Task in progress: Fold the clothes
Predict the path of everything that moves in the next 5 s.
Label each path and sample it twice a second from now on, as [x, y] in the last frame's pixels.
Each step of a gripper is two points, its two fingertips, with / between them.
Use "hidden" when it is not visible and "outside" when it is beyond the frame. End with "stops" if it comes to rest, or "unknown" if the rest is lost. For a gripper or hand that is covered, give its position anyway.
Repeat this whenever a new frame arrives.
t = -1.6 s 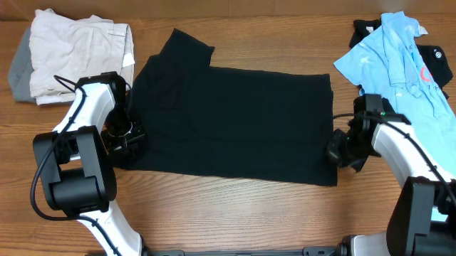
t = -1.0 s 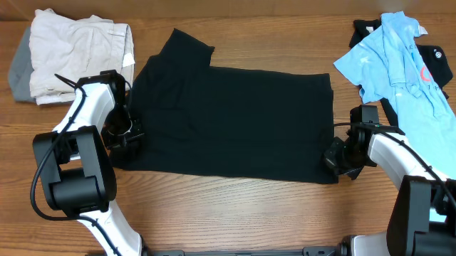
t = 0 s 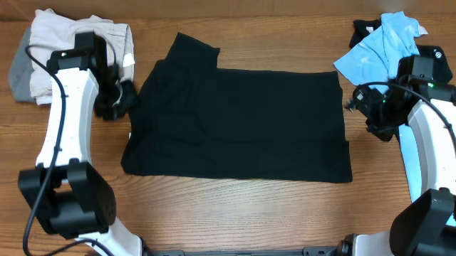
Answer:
robot's left gripper: [125, 115]/[142, 108] [179, 42]/[214, 45] [186, 44]/[216, 50] [196, 44]/[224, 54] [195, 45]/[219, 54] [196, 47]/[219, 55] [205, 52]/[213, 54] [209, 54]/[209, 55] stops
robot's right gripper: [343, 107]/[367, 128] [323, 103]/[350, 120] [320, 108]/[348, 124] [318, 117]/[345, 133] [317, 121]/[343, 137] [317, 121]/[343, 137] [317, 120]/[343, 136] [325, 82]/[350, 99] [334, 54]/[359, 71] [316, 68]/[340, 82] [329, 73]/[337, 78]

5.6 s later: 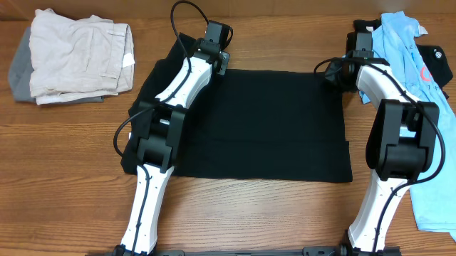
black T-shirt: [234, 119] [234, 119] [234, 119] [234, 119] [234, 119] [234, 119] [234, 119] [237, 122] [240, 128] [240, 134] [240, 138]
robot's left gripper: [210, 57]/[210, 57] [210, 57]/[210, 57] [210, 57]/[210, 57] [210, 57]/[210, 57] [210, 57]/[210, 58] [210, 58]/[210, 58] [210, 59]/[210, 59] [209, 56]/[209, 56] [193, 72]/[194, 72] [177, 88]/[177, 88] [176, 106]/[176, 106]
robot's right gripper: [330, 76]/[339, 80] [336, 78]/[336, 78] [336, 79]/[336, 79] [326, 72]/[344, 82] [319, 70]/[336, 78] [329, 76]/[338, 79] [335, 78]/[335, 78] [342, 84]/[342, 84] [346, 91]/[346, 91] [350, 97]/[350, 97] [353, 118]/[353, 118]

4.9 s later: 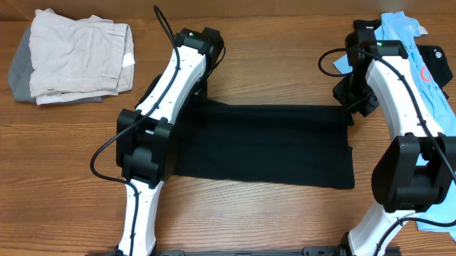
robot's left gripper: [176, 103]/[176, 104] [167, 115]/[177, 116] [175, 106]/[193, 107] [181, 111]/[189, 111] [178, 100]/[210, 102] [183, 113]/[207, 115] [187, 111]/[188, 111] [179, 119]/[180, 119] [170, 141]/[172, 141] [155, 143]/[182, 144] [142, 121]/[172, 113]
robot's right gripper: [352, 112]/[352, 113] [355, 123]/[365, 130] [348, 115]/[370, 129] [344, 122]/[366, 136] [338, 121]/[363, 135] [336, 121]/[361, 135] [335, 121]/[361, 135] [336, 124]/[359, 138] [324, 125]/[348, 140] [310, 122]/[336, 137] [304, 108]/[328, 125]

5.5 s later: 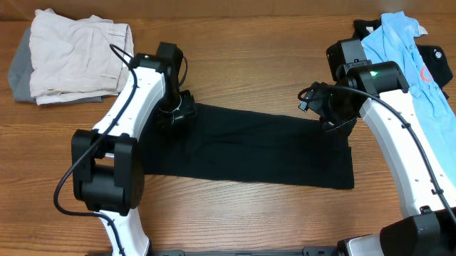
black T-shirt: [240, 143] [240, 143] [240, 143] [240, 143] [239, 145] [238, 147] [237, 147] [237, 147] [234, 147] [228, 146] [223, 145]
robot's left gripper: [171, 126]/[191, 119] [171, 129]/[187, 124] [174, 129]/[181, 127] [168, 138]/[168, 138] [144, 148]/[144, 148] [129, 147]/[154, 145] [175, 132]/[176, 132] [176, 144]/[176, 144] [167, 143]/[169, 143] [158, 143]/[158, 143] [141, 145]/[142, 145]
robot's right gripper: [304, 110]/[330, 126] [304, 110]/[330, 126] [305, 110]/[331, 126] [305, 110]/[332, 126] [305, 110]/[332, 126] [305, 110]/[332, 126] [314, 123]/[315, 123] [319, 132]/[319, 132] [316, 139]/[316, 139] [319, 141]/[320, 141] [317, 130]/[317, 130]

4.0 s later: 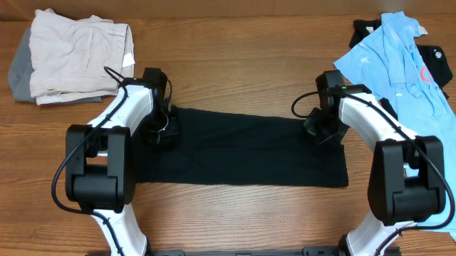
black T-shirt: [234, 147] [228, 146] [222, 145] [210, 150] [207, 151] [207, 151] [207, 151] [207, 151] [207, 151] [210, 150] [217, 150]
robot's left gripper: [167, 143]/[169, 143] [156, 143]/[157, 143] [140, 145]/[142, 145] [123, 154]/[127, 152] [102, 149]/[130, 132] [128, 148]/[161, 135] [132, 150]/[166, 138] [135, 156]/[167, 144] stops
robot's right gripper: [315, 139]/[316, 139] [320, 140]/[320, 141] [317, 130]/[317, 130] [331, 122]/[334, 124] [327, 113]/[354, 128] [320, 128]/[339, 142] [313, 136]/[331, 149] [305, 136]/[321, 149] [297, 144]/[306, 152] [303, 146]/[304, 146] [315, 145]/[315, 145]

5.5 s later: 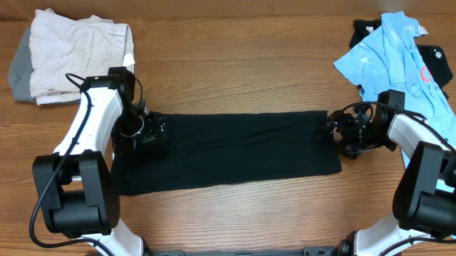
black T-shirt: [223, 149] [223, 149] [228, 149] [244, 150] [242, 150] [233, 151] [226, 151] stops
robot's right gripper: [316, 128]/[331, 146] [316, 128]/[326, 137] [322, 138]/[322, 138] [352, 140]/[353, 141] [334, 144]/[334, 144] [316, 151]/[316, 151] [280, 152]/[290, 155] [279, 153]/[295, 158] [306, 130]/[329, 140] [314, 150]/[326, 162] [304, 158]/[312, 168]

